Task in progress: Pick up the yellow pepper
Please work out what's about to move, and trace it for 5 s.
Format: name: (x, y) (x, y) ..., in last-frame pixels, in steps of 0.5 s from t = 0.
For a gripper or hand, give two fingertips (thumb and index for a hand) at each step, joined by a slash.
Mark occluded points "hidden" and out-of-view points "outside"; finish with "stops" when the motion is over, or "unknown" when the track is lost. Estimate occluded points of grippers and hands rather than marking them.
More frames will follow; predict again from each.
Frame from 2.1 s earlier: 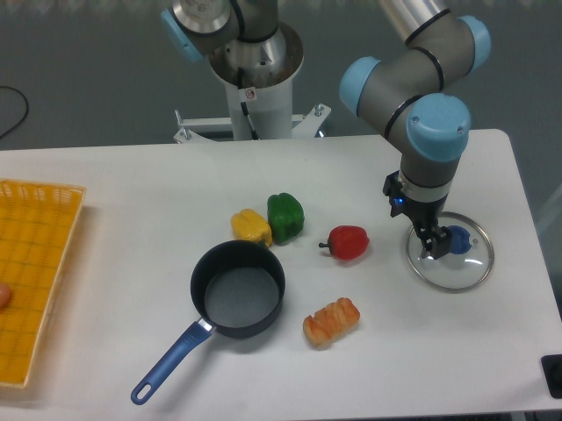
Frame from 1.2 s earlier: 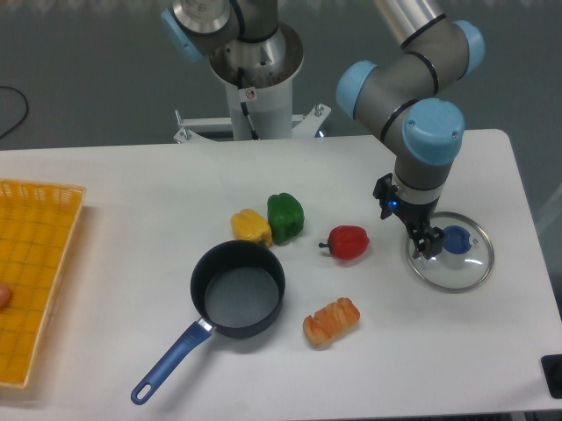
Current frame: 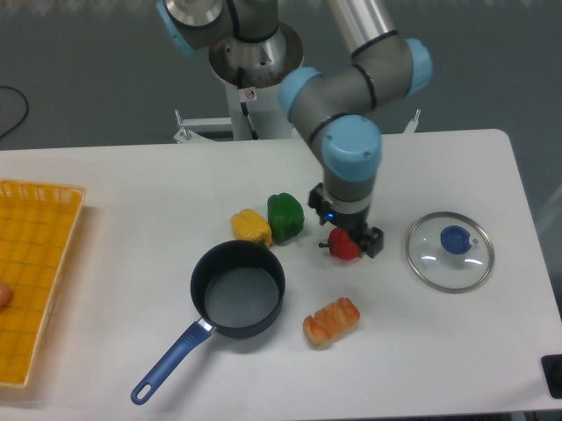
black saucepan with blue handle: (215, 314) (215, 314) (215, 314) (212, 315) (185, 324) (162, 330) (153, 330) stops
human hand: outside outside outside (97, 408)/(103, 388) (98, 405)/(93, 387) (99, 403)/(85, 386) outside outside outside outside outside
gripper: (364, 256)/(328, 226) (320, 239)/(283, 213) (303, 235)/(264, 213) (286, 235)/(246, 215) (280, 235)/(241, 215) (281, 235)/(241, 217) (279, 236)/(240, 218) (272, 238)/(232, 220) (260, 240)/(221, 223) (245, 241)/(206, 224) (259, 242)/(218, 226)

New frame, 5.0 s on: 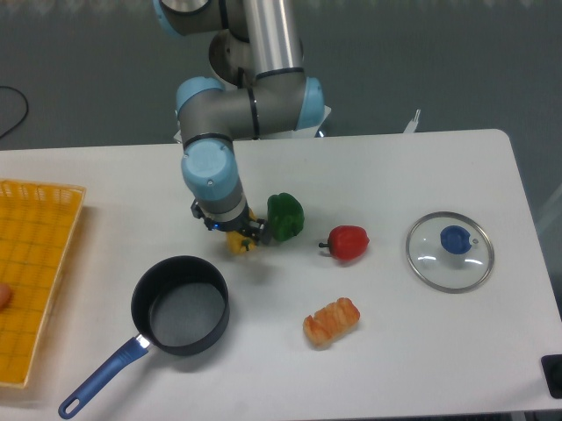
yellow pepper: (242, 231) (242, 233) (242, 231) (241, 231) (241, 231) (241, 231) (241, 231) (239, 231) (243, 232) (251, 232) (292, 228)
gripper: (259, 242)/(218, 226) (277, 238)/(235, 225) (274, 232)/(232, 221) (271, 226)/(229, 214) (264, 227)/(222, 216) (267, 227)/(226, 216) (264, 229)/(224, 218) (255, 229)/(230, 222) (255, 232)/(230, 225) (266, 231)/(240, 223) (316, 230)/(289, 217)

